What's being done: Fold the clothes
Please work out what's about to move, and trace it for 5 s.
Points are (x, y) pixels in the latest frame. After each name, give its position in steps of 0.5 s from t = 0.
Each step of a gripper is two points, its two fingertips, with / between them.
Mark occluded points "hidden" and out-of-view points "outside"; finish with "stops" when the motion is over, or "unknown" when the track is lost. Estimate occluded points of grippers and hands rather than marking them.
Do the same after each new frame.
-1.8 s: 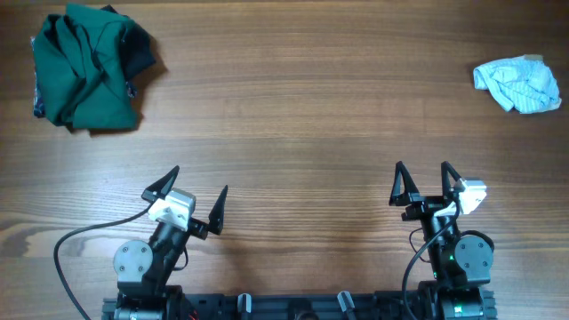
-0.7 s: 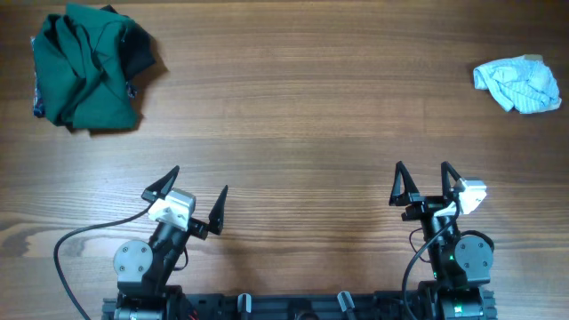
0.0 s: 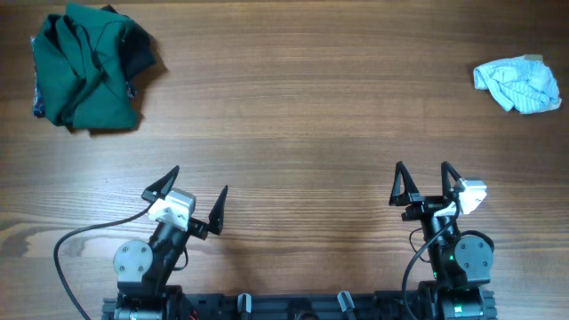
robot's right gripper: (402, 164)/(443, 163) (414, 158)/(441, 165) (428, 151)/(458, 148) (451, 64)/(504, 77) (516, 11)/(567, 35) (534, 35)/outside (542, 67)/outside (522, 84)/(560, 105) (525, 80)/(562, 100) (529, 88)/(544, 95) (535, 96)/(535, 96)

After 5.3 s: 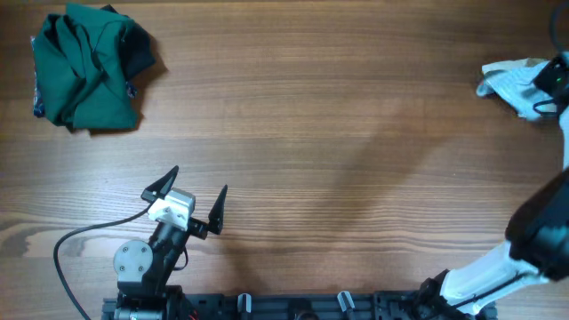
light blue striped baby pants: (522, 88) (489, 81) (402, 84) (325, 98) (315, 115) stops
robot's left gripper: (179, 168)/(224, 186) (179, 168)/(224, 186) (179, 168)/(224, 186) (179, 168)/(224, 186) (179, 168)/(224, 186) (179, 168)/(224, 186) (192, 170)/(234, 193) (208, 178)/(245, 202) (208, 185)/(243, 202) stops
robot's right gripper: (563, 73)/(563, 74) (496, 58)/(497, 59) (414, 59)/(414, 59) (317, 69)/(334, 72) (334, 71)/(364, 78) (337, 88)/(373, 95) (329, 108)/(365, 107) (322, 124)/(344, 118) (307, 126)/(330, 106) (313, 125)/(334, 104) (296, 137)/(316, 113)

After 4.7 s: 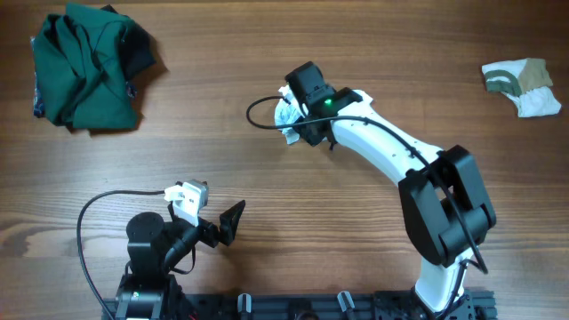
light blue striped baby pants: (315, 114) (316, 113) (317, 113) (321, 112) (336, 114) (351, 117) (370, 120) (402, 129) (408, 134) (412, 137) (412, 137)
robot's right gripper: (309, 128)/(330, 106) (298, 131)/(317, 107) (304, 123)/(322, 102) (319, 112)/(320, 110) (329, 109)/(329, 108) (383, 115)/(383, 115) (394, 128)/(394, 129) (437, 123)/(439, 124) (430, 120)/(455, 129) (361, 125)/(362, 125) (369, 133)/(369, 133)

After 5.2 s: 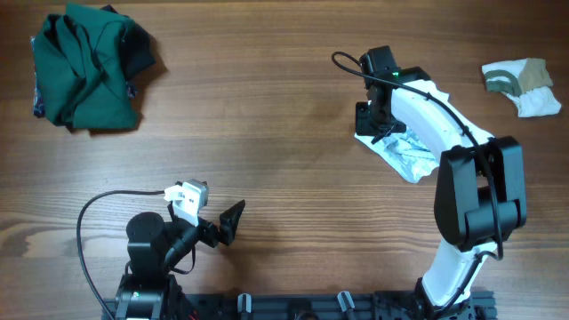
light blue striped baby pants: (412, 137) (411, 138) (405, 138) (408, 140) (406, 143) (393, 143) (361, 140) stops
robot's right gripper: (373, 130)/(374, 130) (369, 137)/(370, 137) (335, 139)/(336, 139) (374, 126)/(374, 126) (381, 142)/(382, 142) (367, 142)/(367, 142) (328, 129)/(329, 130) (310, 109)/(319, 112) (366, 117)/(389, 122) (337, 125)/(361, 130) (344, 130)/(367, 131)

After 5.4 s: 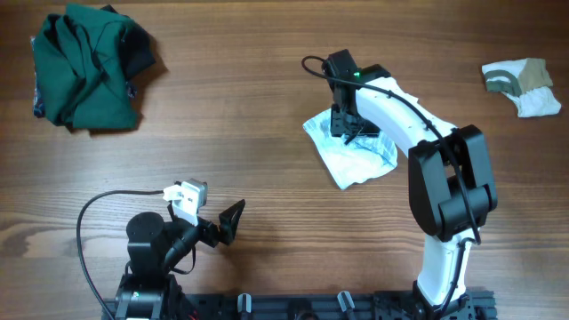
light blue striped baby pants: (361, 140) (361, 140) (364, 140) (364, 140) (364, 140) (365, 139) (381, 141) (387, 141) (387, 141) (386, 142) (381, 143)
robot's right gripper: (344, 132)/(366, 133) (345, 137)/(362, 137) (354, 139)/(364, 139) (359, 136)/(360, 136) (368, 136)/(368, 136) (412, 130)/(412, 131) (447, 139)/(448, 139) (439, 135)/(479, 148) (365, 125)/(370, 125) (356, 150)/(356, 150) (355, 155)/(355, 155)

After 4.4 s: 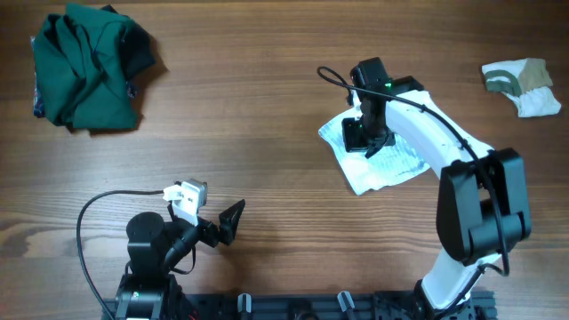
light blue striped baby pants: (387, 141) (382, 143) (370, 145) (362, 146) (362, 146) (362, 146) (360, 146) (344, 147) (329, 145) (324, 145) (322, 145)
robot's right gripper: (356, 148)/(356, 147) (355, 155)/(355, 155) (330, 159)/(330, 159) (308, 151)/(308, 151) (333, 140)/(333, 140) (333, 159)/(333, 159) (314, 170)/(315, 170) (298, 165)/(298, 165) (283, 161)/(283, 161) (291, 134)/(293, 133) (369, 88)/(374, 88)

